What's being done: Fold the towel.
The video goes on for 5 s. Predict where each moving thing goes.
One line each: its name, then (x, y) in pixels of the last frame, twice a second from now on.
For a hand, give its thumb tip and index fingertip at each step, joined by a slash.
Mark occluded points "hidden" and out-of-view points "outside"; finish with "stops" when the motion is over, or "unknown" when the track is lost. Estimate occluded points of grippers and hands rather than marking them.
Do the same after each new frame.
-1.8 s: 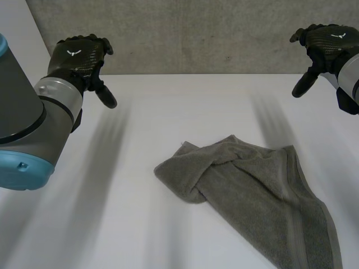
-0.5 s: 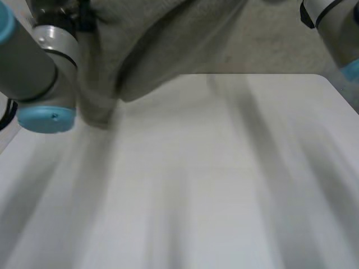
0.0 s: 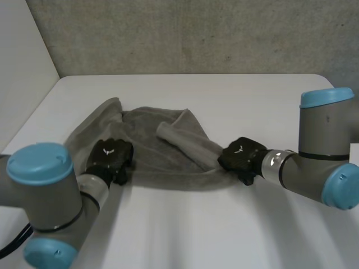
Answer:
grey towel: (153, 150) (149, 155) (150, 154) (151, 154) (153, 153) (155, 152) (163, 146) (179, 114) (188, 163) (186, 145) (185, 139)
left robot hand: (123, 180)/(130, 165) (121, 179)/(128, 147) (120, 188)/(125, 157) (120, 197)/(121, 167) (117, 193)/(120, 172) (114, 187)/(120, 174) (106, 173)/(110, 160) (83, 95)/(80, 85) (103, 171)/(107, 160) (91, 145)/(94, 133) (89, 123)/(92, 113)
right robot hand: (242, 179)/(223, 166) (255, 186)/(234, 169) (255, 184)/(237, 169) (255, 182)/(239, 168) (255, 178)/(241, 165) (256, 173)/(244, 162) (259, 160)/(248, 148) (271, 85)/(260, 69) (261, 133)/(247, 122) (268, 117)/(254, 103) (271, 111)/(257, 98)

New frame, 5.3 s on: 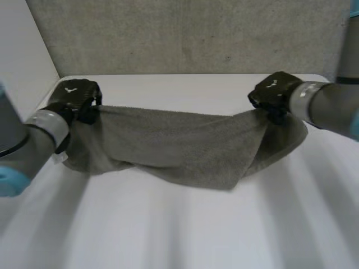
grey towel: (184, 146) (157, 22) (190, 129) (191, 131) (190, 131) (190, 135) (192, 148) (191, 148) (188, 145) (184, 147) (184, 147)
left robot hand: (95, 115)/(99, 105) outside (108, 152)/(112, 143) (103, 150)/(107, 140) (102, 151)/(105, 140) (81, 149)/(84, 136) (78, 137)/(81, 126) (96, 128)/(99, 115) (102, 121)/(105, 100) (91, 113)/(95, 80) (82, 141)/(85, 110)
right robot hand: (270, 117)/(256, 108) (280, 3)/(274, 0) (256, 158)/(240, 150) (260, 154)/(233, 117) (263, 152)/(250, 141) (288, 153)/(275, 142) (304, 142)/(291, 132) (286, 129)/(273, 116) (277, 126)/(262, 102) (278, 138)/(257, 97) (284, 163)/(264, 126)

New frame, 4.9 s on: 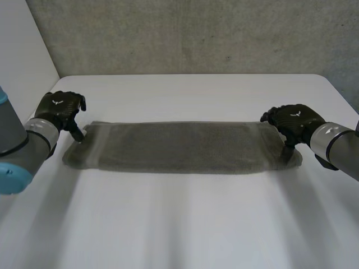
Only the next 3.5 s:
grey towel: (184, 147) (184, 147) (234, 153) (221, 156) (198, 158) (199, 157) (195, 156) (194, 157)
left robot hand: (80, 140)/(84, 110) (90, 147)/(90, 112) (89, 153)/(88, 107) (90, 156)/(89, 108) (105, 160)/(108, 112) (174, 171)/(186, 119) (151, 159)/(148, 112) (136, 162)/(132, 116)
right robot hand: (284, 161)/(262, 120) (285, 167)/(274, 150) (346, 149)/(341, 135) (256, 120)/(242, 103) (213, 165)/(189, 128) (261, 195)/(240, 152) (254, 190)/(238, 160) (252, 191)/(237, 164)

